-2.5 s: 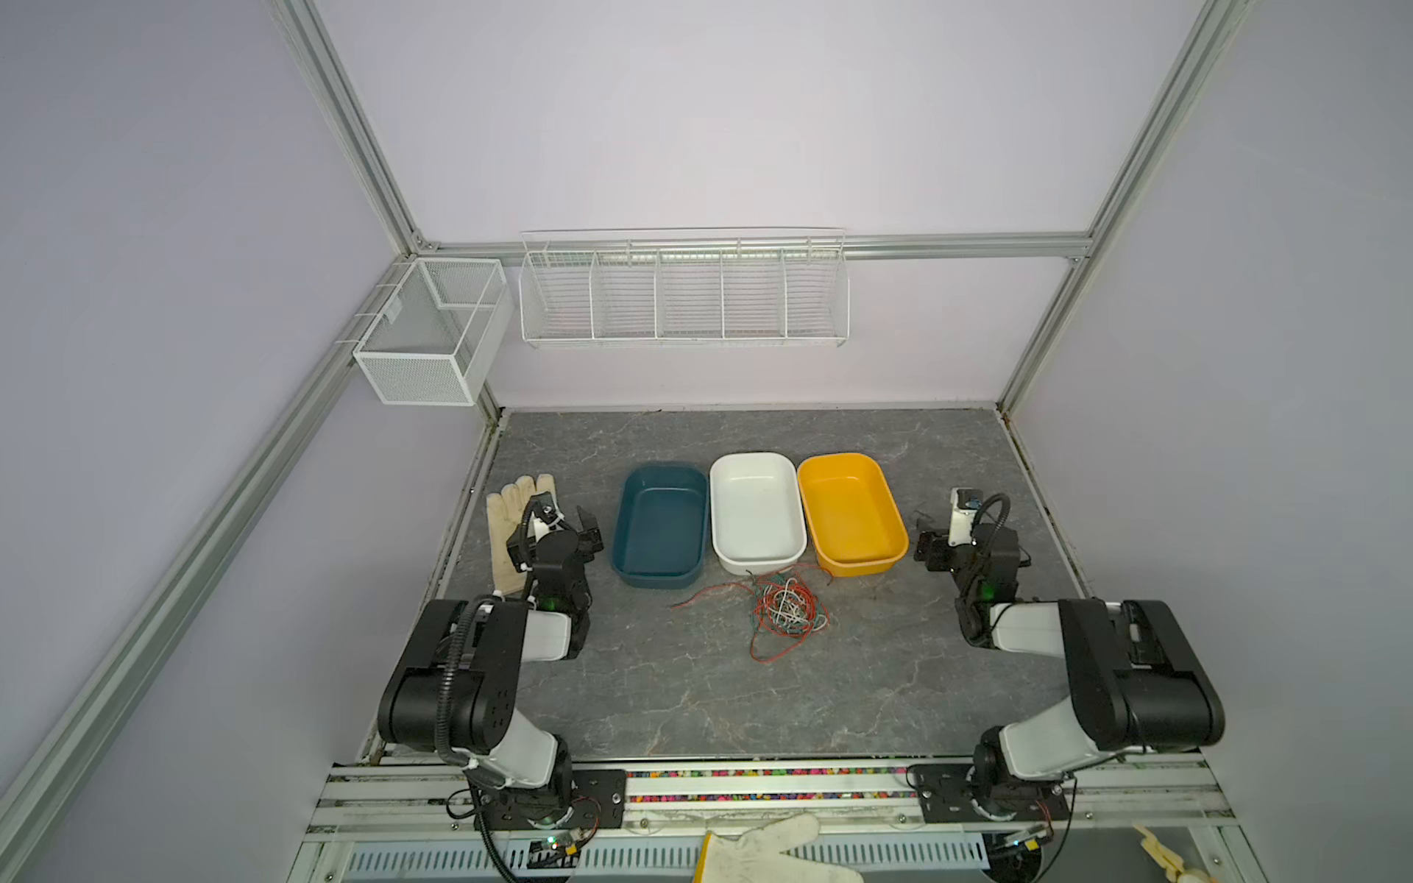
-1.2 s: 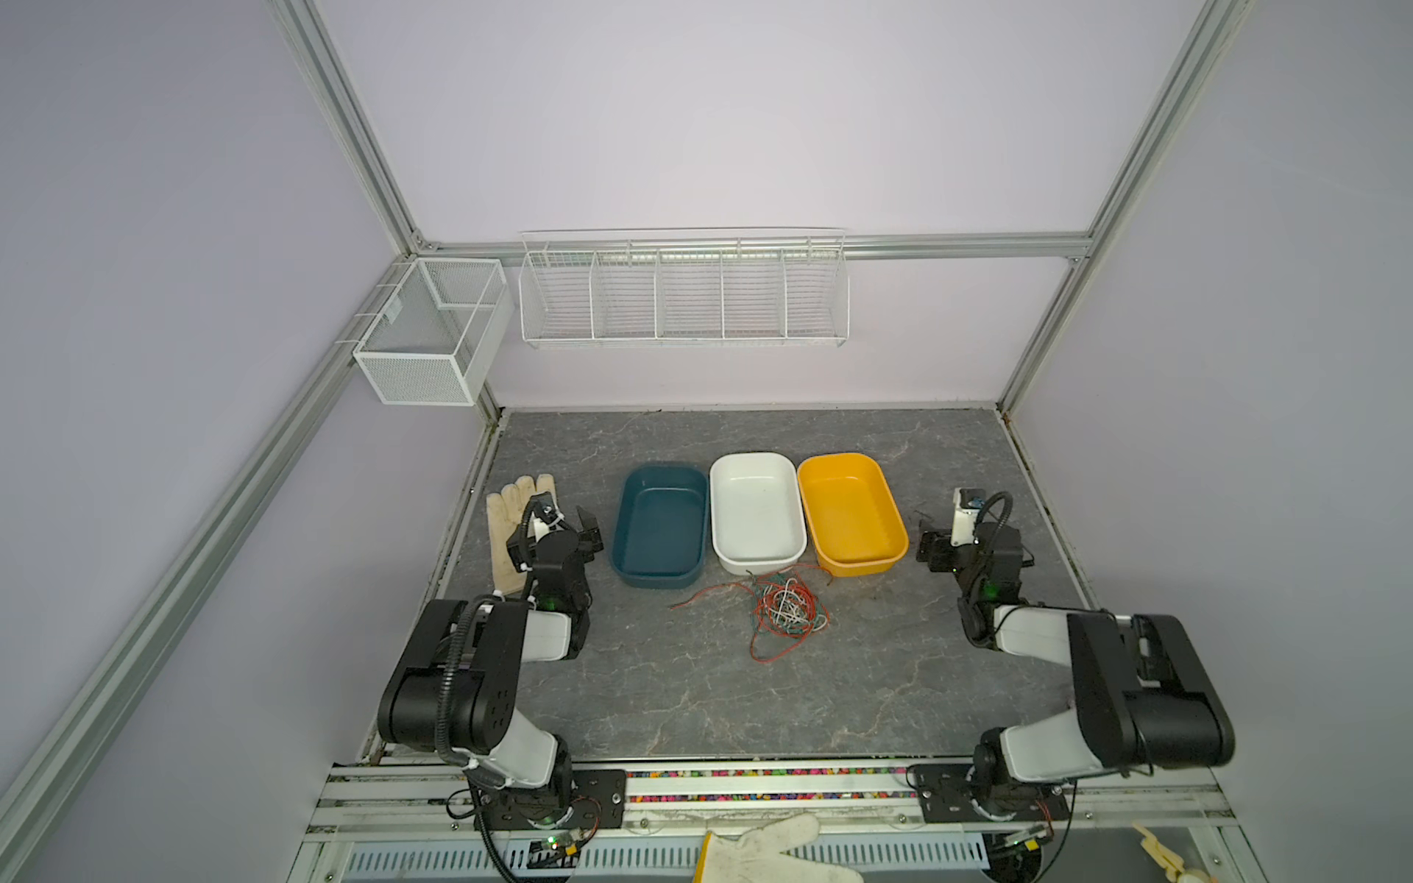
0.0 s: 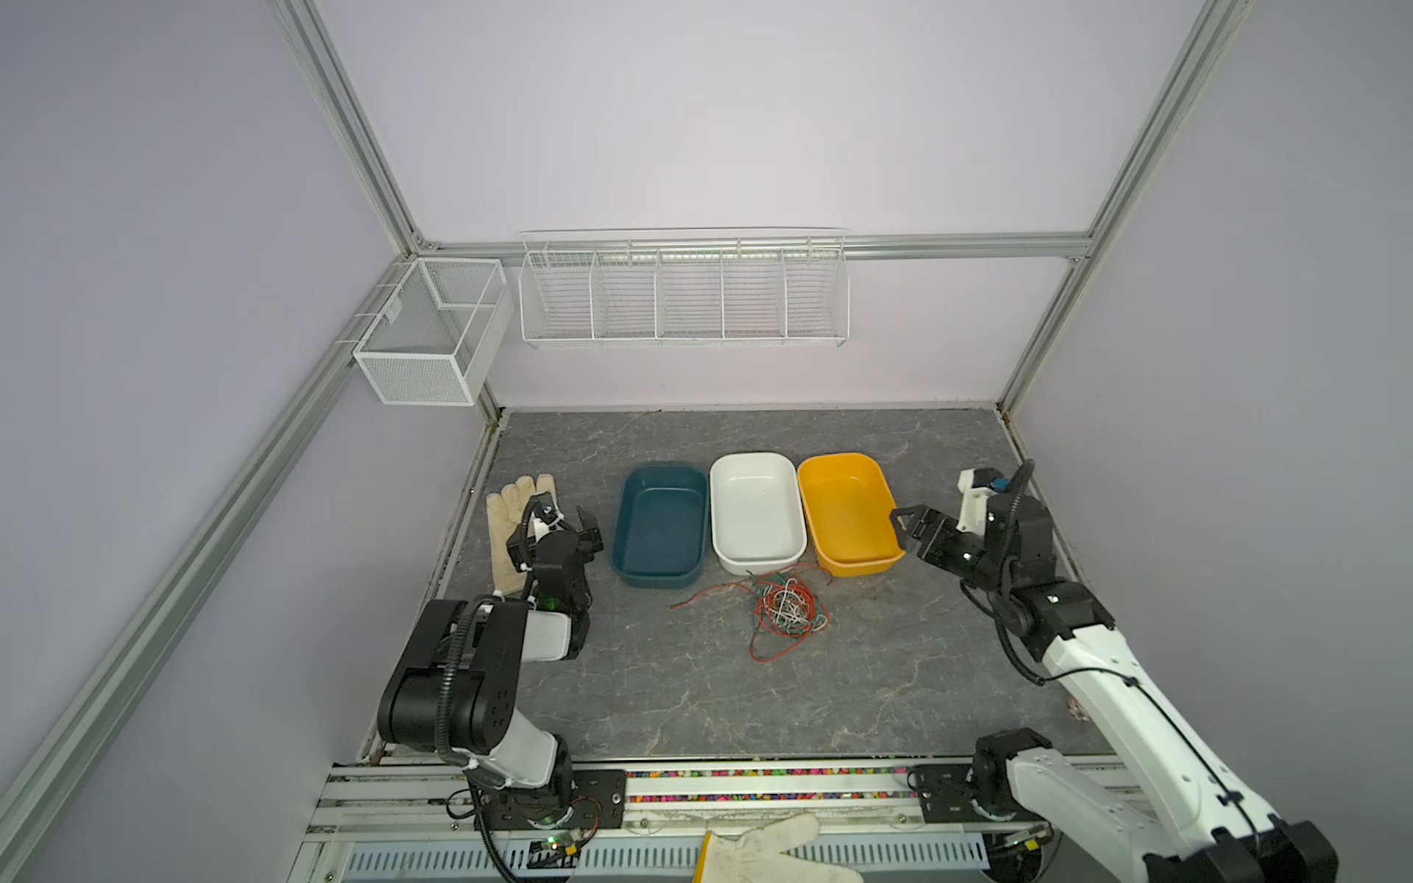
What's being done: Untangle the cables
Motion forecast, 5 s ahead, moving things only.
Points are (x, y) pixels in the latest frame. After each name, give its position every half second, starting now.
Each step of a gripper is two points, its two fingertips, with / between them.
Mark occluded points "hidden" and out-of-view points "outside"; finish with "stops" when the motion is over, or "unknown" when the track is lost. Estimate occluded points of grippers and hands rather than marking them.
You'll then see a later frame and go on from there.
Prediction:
red cable: (764, 598) (764, 598) (764, 598) (764, 598) (764, 598) (764, 598) (764, 597) (766, 593) (775, 589) (797, 572) (843, 512)
left gripper: (530, 512)/(585, 510) (530, 512)/(585, 510) (530, 512)/(585, 510) (529, 511)/(585, 509) (535, 497)/(585, 497) (592, 468)/(609, 490) (639, 542)/(645, 568) (693, 584)/(695, 610) (726, 600)/(724, 627) (735, 605)/(733, 629) (742, 614)/(740, 638)
right gripper: (892, 514)/(903, 547) (808, 582)/(824, 619) (748, 604)/(765, 643) (742, 596)/(753, 634) (751, 602)/(758, 633) (753, 607)/(762, 631) (756, 608)/(765, 634) (762, 599)/(772, 625) (777, 572)/(782, 581) (804, 532)/(806, 541) (837, 486)/(839, 494)

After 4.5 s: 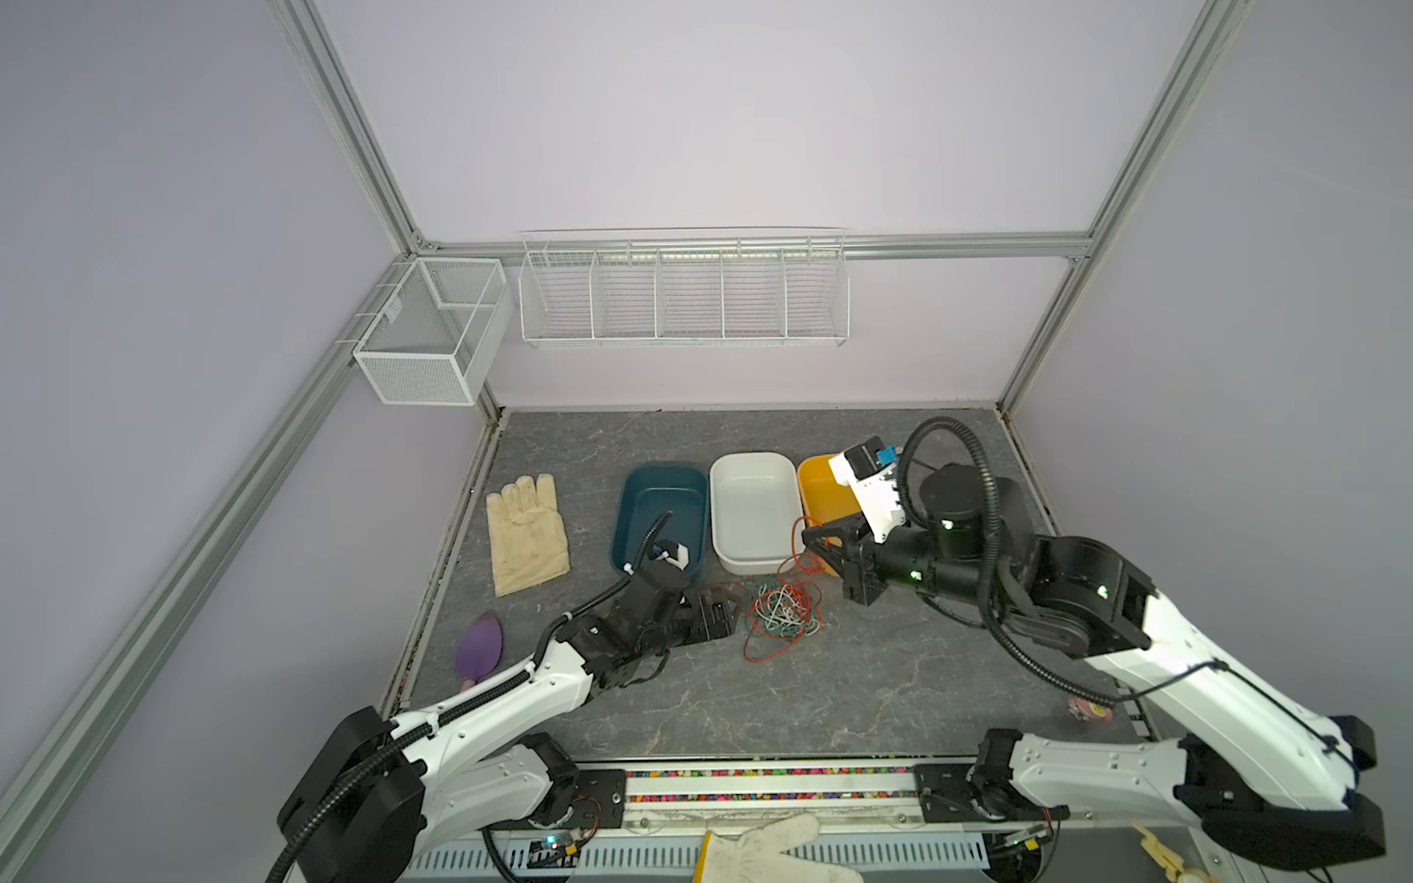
red cable: (797, 572) (843, 512) (853, 507) (852, 500) (850, 503) (850, 515) (850, 526) stops
left gripper: (735, 605)/(733, 629) (742, 614)/(740, 638) (732, 595)/(730, 621) (711, 582)/(707, 607) (712, 599)/(702, 622) (724, 629)/(710, 652) (735, 655)/(715, 677) (743, 663)/(716, 687) (752, 661)/(719, 688) (748, 670)/(715, 698) (742, 669)/(710, 698)
right gripper: (804, 532)/(806, 541) (837, 486)/(839, 494) (853, 469)/(856, 478) (857, 453)/(860, 462) (851, 458)/(854, 467) (843, 479)/(847, 488) (836, 497)/(840, 506) (832, 502)/(837, 514) (830, 500)/(837, 523) (811, 578)/(824, 605) (797, 605)/(811, 633)

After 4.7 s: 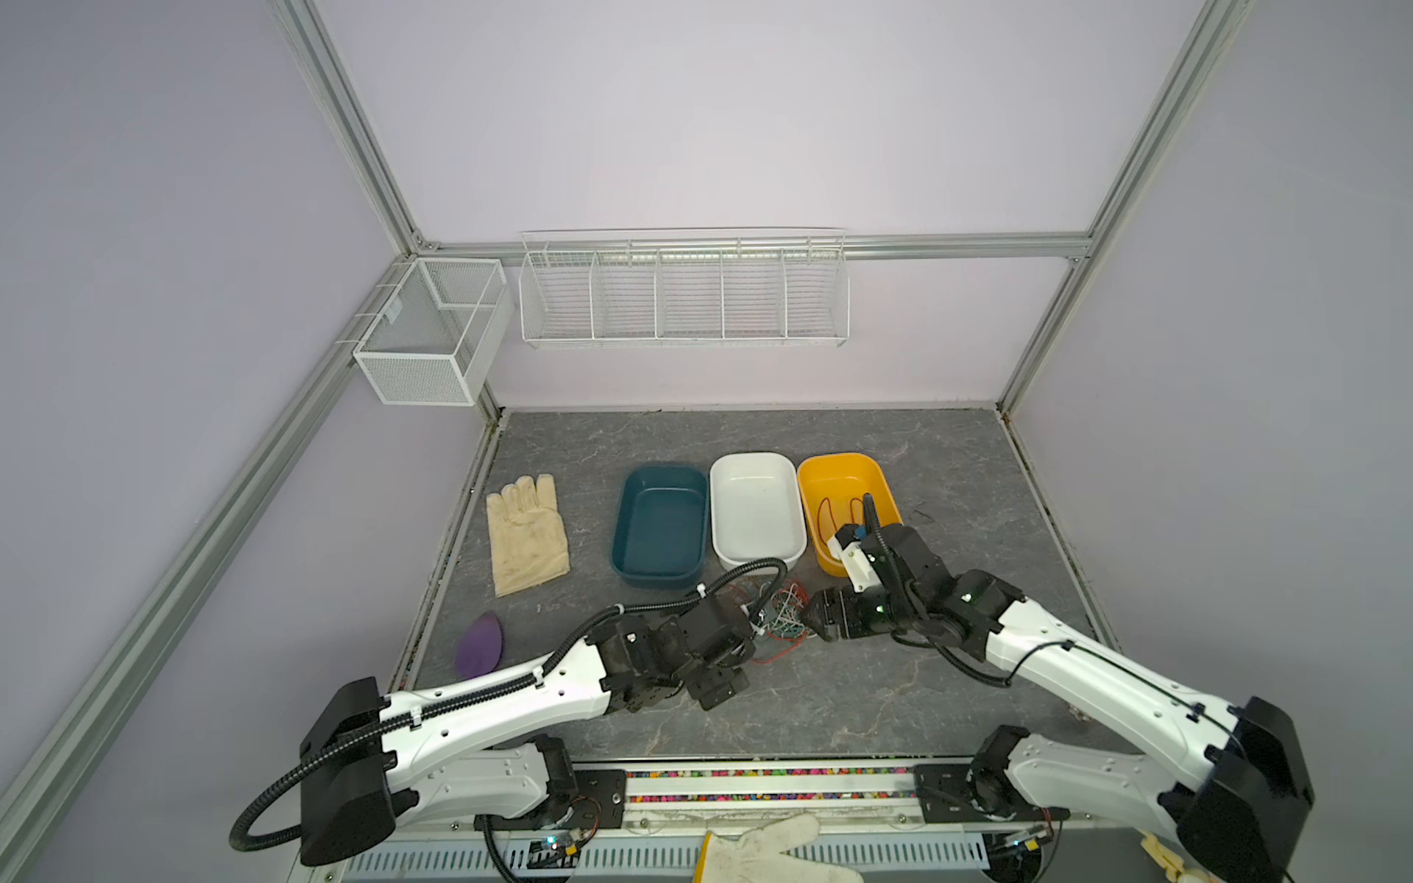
red cable: (790, 605) (786, 608) (784, 609) (784, 609) (784, 609) (782, 613) (774, 624) (782, 620) (786, 625) (789, 633) (791, 639)
right gripper: (804, 609)/(819, 638) (793, 603)/(805, 630) (782, 598)/(793, 623) (773, 594)/(784, 616) (775, 594)/(784, 614) (779, 589)/(786, 606) (782, 572)/(787, 582) (780, 555)/(784, 564) (783, 555)/(787, 564) stops

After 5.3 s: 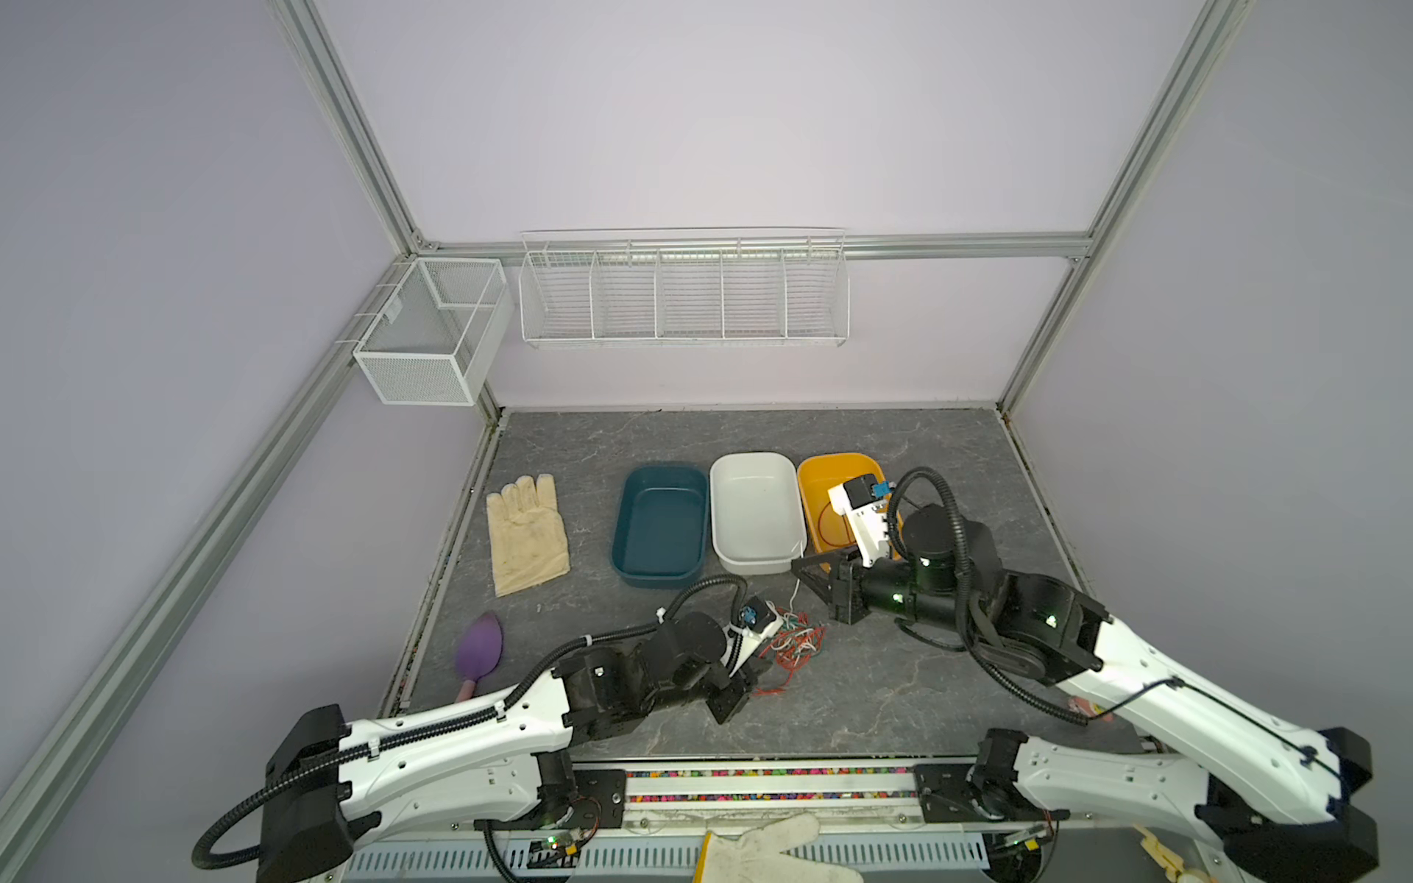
red cable: (793, 640) (777, 669) (757, 642) (759, 629) (759, 628) (754, 634) (751, 634) (751, 634) (753, 623) (725, 575) (741, 569)
red cable: (788, 653) (775, 680) (755, 664) (757, 655) (756, 654) (750, 664) stops
white cable: (790, 627) (782, 651) (766, 649) (764, 635) (763, 633) (761, 641) (759, 642) (757, 649) (751, 653) (749, 644) (754, 641)
green cable: (782, 634) (771, 662) (751, 653) (756, 639) (756, 637) (752, 643) stops
left gripper: (762, 671)/(731, 711) (748, 673)/(726, 702) (735, 656)/(722, 678) (729, 641)/(716, 666) (731, 639)/(718, 664) (732, 643)/(717, 670) (726, 649)/(713, 673) (724, 649)/(713, 673) (720, 638)/(709, 662) (696, 579)/(690, 592) (730, 551)/(725, 562)
right gripper: (790, 561)/(793, 570) (804, 589)/(808, 598) (804, 620)/(815, 642) (788, 629)/(802, 657) (785, 638)/(806, 670) (780, 640)/(806, 673) (775, 640)/(797, 673) (771, 642)/(793, 678) (766, 651)/(784, 680) (764, 648)/(786, 676) (797, 617)/(816, 656)

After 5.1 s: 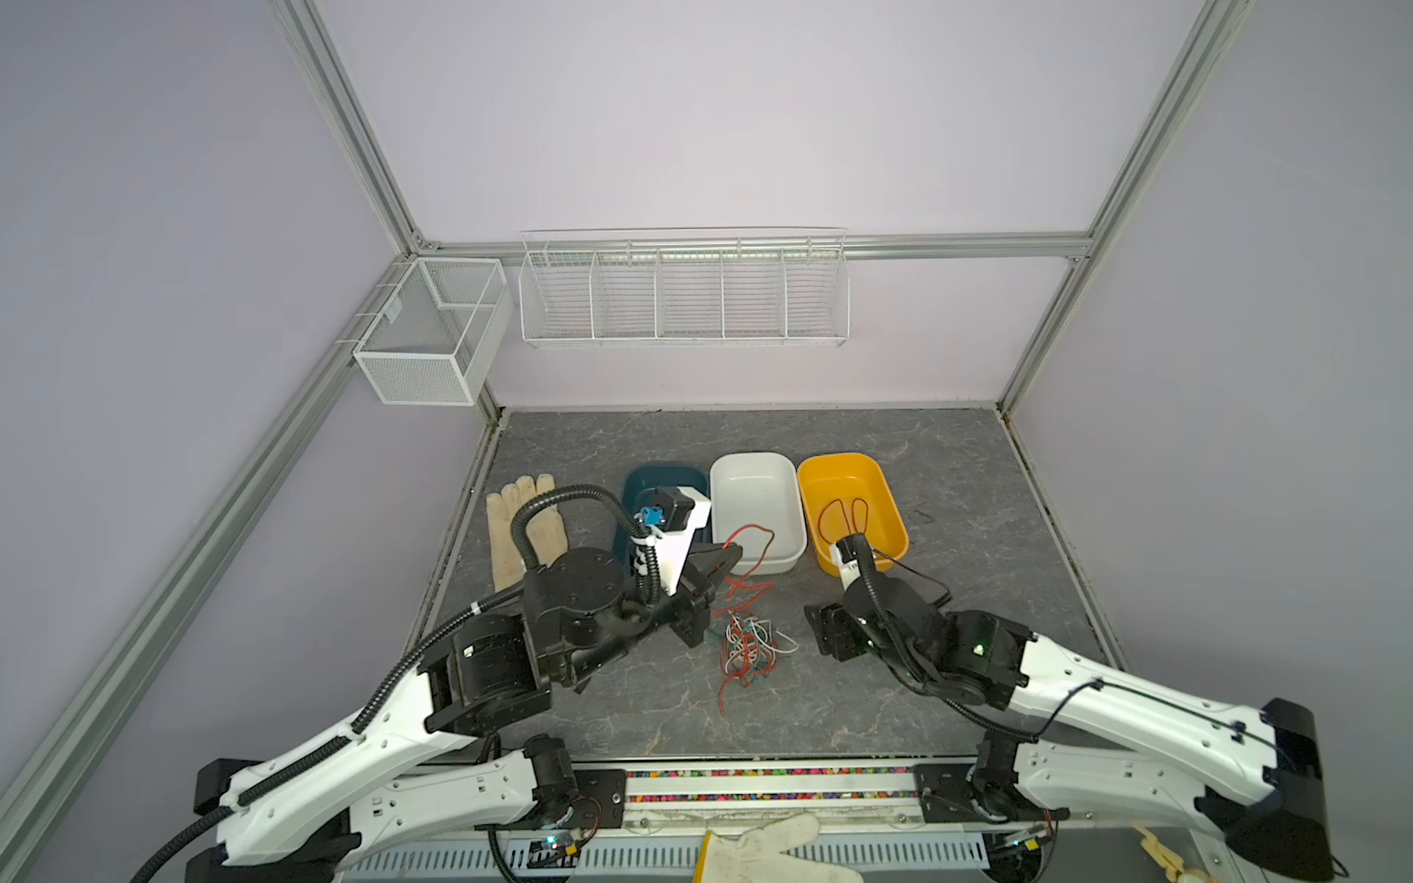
red cable: (746, 570) (806, 508) (867, 473) (877, 475) (874, 486) (859, 510) stops
left gripper: (740, 547)/(735, 558) (799, 494)/(795, 506) (867, 439)/(863, 448) (881, 439)/(876, 447) (881, 453)/(876, 459) (860, 468)/(854, 478) (846, 479)/(836, 500) (846, 477)/(835, 502) (846, 473)/(833, 500) (813, 491)/(802, 526) (779, 510)/(771, 552)
right gripper: (806, 609)/(823, 651) (885, 587)/(901, 642) (968, 593)/(980, 655) (988, 596)/(999, 660) (991, 598)/(1002, 662) (991, 598)/(1002, 662) (991, 598)/(1002, 662) (989, 598)/(1002, 662) (980, 599)/(992, 663) (928, 609)/(948, 668) (876, 618)/(903, 673)

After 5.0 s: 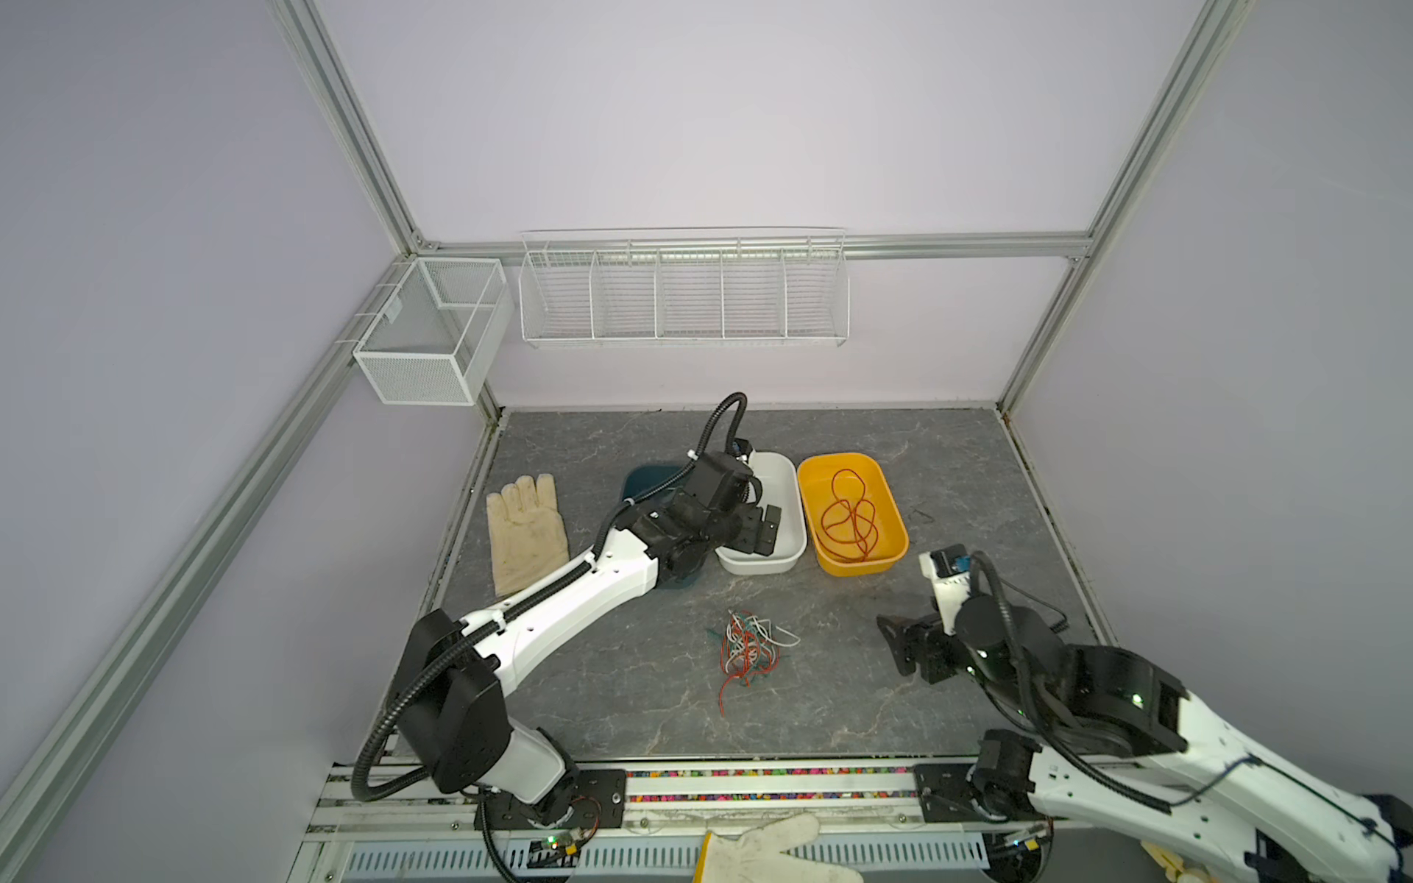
left gripper: (779, 510)/(771, 552) (735, 605)/(730, 641) (735, 656)/(728, 683) (734, 661)/(726, 688) (729, 667)/(720, 696) (727, 673)/(718, 702) stops
right gripper: (876, 618)/(903, 673) (787, 645)/(817, 684) (763, 645)/(788, 680) (759, 648)/(779, 681) (761, 641)/(781, 675) (768, 633)/(789, 668) (748, 631)/(771, 665) (738, 638)/(758, 669) (742, 640)/(759, 671) (751, 637)/(769, 670) (768, 631)/(788, 667)

